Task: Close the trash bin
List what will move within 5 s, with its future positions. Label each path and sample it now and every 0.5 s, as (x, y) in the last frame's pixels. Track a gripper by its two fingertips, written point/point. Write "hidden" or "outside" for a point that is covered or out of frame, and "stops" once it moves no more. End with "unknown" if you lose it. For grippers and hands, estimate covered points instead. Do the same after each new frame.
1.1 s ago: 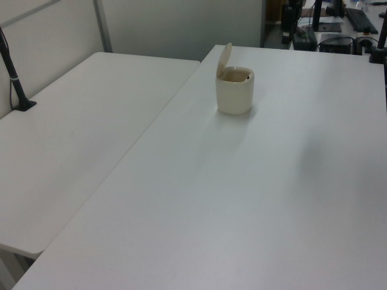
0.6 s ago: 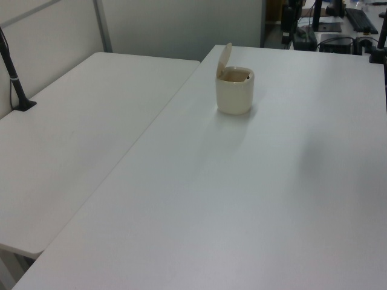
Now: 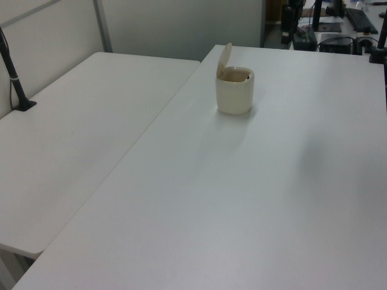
gripper: (292, 33)/(285, 44) (295, 31)/(281, 40) (273, 28)/(252, 30) (245, 22)/(228, 18) (223, 27)/(222, 26) (218, 33)/(218, 33) (219, 40)/(219, 40) (222, 43)/(221, 43) (223, 46)/(223, 46) (227, 47)/(227, 47) (231, 50)/(231, 50)

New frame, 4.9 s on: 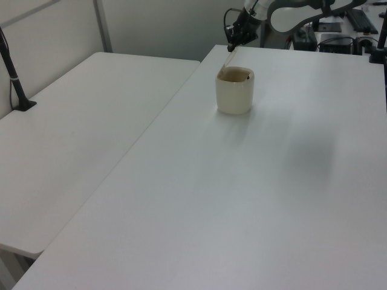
cream trash bin lid: (228, 62) (230, 65) (232, 68) (233, 72) stops
gripper: (229, 50)/(229, 50) (236, 53)/(236, 53) (241, 60)/(240, 60) (241, 68)/(241, 68) (241, 74)/(241, 74) (241, 75)/(241, 75) (248, 61)/(247, 61) (277, 47)/(261, 53) (287, 46)/(273, 58) (285, 42)/(276, 52) (287, 36)/(279, 42)

